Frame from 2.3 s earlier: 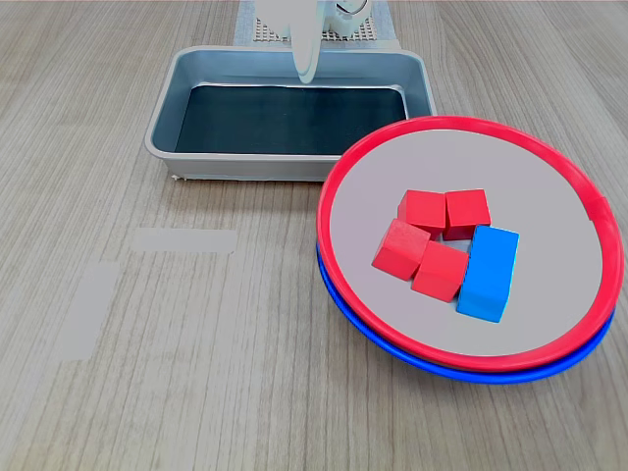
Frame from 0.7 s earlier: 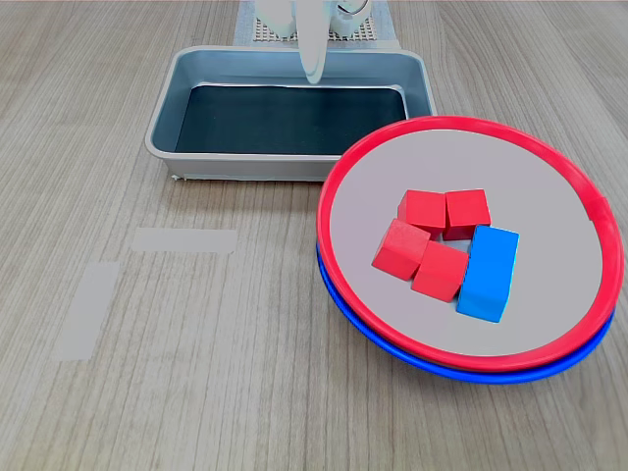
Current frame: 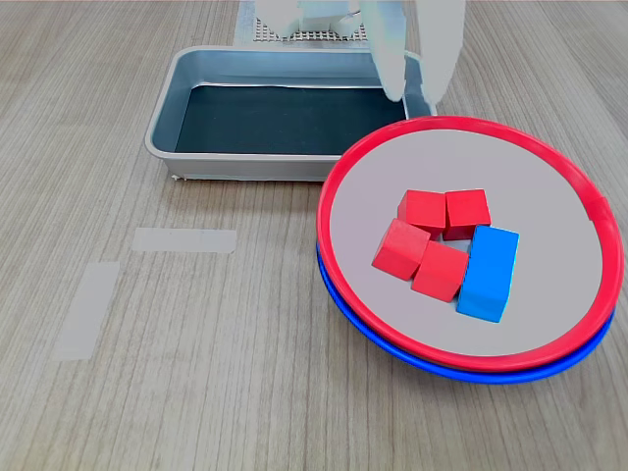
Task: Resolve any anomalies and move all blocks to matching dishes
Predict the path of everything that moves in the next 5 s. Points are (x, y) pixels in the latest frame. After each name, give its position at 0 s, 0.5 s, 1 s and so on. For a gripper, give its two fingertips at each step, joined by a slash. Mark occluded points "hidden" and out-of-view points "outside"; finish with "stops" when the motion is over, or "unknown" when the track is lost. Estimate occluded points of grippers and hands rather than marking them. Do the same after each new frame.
red-rimmed dish: (470, 243) (472, 243) (474, 248) (489, 223) (449, 194) (302, 195) (136, 198) (117, 217) (135, 241) (152, 265) (149, 265)
red cube: (422, 214) (424, 212) (424, 216) (440, 206) (416, 194) (292, 199) (139, 206) (125, 225) (146, 247) (168, 270) (166, 271)
red cube: (466, 214) (468, 213) (469, 218) (480, 192) (454, 169) (339, 183) (194, 196) (180, 218) (198, 241) (217, 264) (218, 264)
red cube: (401, 249) (403, 248) (403, 253) (426, 248) (393, 235) (243, 226) (80, 221) (66, 237) (91, 258) (115, 280) (117, 281)
red cube: (441, 271) (442, 270) (443, 275) (470, 261) (440, 246) (287, 251) (118, 251) (102, 267) (123, 288) (144, 308) (138, 306)
blue cube: (493, 253) (494, 253) (496, 257) (514, 231) (486, 210) (355, 230) (194, 245) (176, 265) (193, 286) (211, 307) (206, 306)
blue cube: (484, 291) (486, 291) (488, 297) (518, 272) (490, 257) (335, 276) (157, 279) (137, 295) (156, 314) (175, 333) (163, 329)
white robot gripper: (395, 100)/(431, 104) (392, 146)/(416, 157) (398, 161)/(414, 174) (397, 134)/(414, 143) (369, 92)/(381, 97) (281, 75)/(278, 79) (156, 84)/(145, 87) (151, 111)/(138, 114) (174, 143)/(161, 147) (198, 175)/(185, 180) (199, 177)/(197, 183)

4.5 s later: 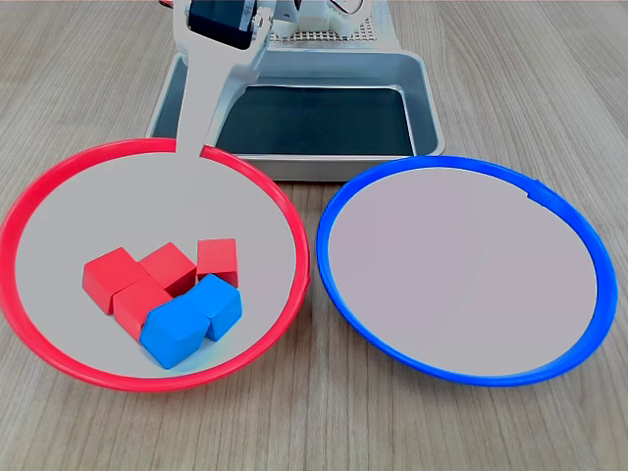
red cube: (168, 270) (166, 271) (166, 271) (166, 271) (166, 271) (162, 267) (156, 261) stops
red cube: (217, 264) (218, 264) (218, 264) (218, 264) (218, 264) (223, 253) (232, 237) stops
blue cube: (211, 307) (206, 306) (206, 306) (206, 306) (206, 306) (205, 303) (241, 300) (333, 302) (425, 304) (480, 305) (480, 305)
blue cube: (175, 333) (163, 329) stops
white robot gripper: (198, 175)/(185, 180) (199, 177)/(197, 183) (194, 112)/(190, 118) (181, 177)/(187, 189) (179, 244)/(196, 263) (190, 284)/(218, 308) (217, 268)/(250, 291) (275, 237)/(312, 255) (333, 207)/(375, 218) (330, 204)/(345, 221) (236, 242)/(177, 284)

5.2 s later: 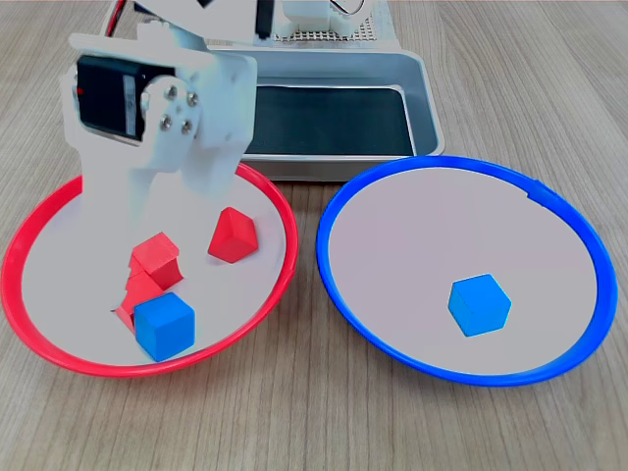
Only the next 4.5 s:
blue cube: (165, 327) (166, 327) (234, 282) (347, 207) (414, 199) (450, 234) (480, 262) stops
white robot gripper: (198, 257)/(110, 309) (206, 303)/(127, 341) (261, 279)/(218, 308) (346, 209)/(357, 230) (359, 149)/(382, 161) (322, 97)/(331, 97) (293, 58)/(290, 48) (296, 67)/(293, 58) (300, 75)/(297, 68) (302, 82)/(299, 76)

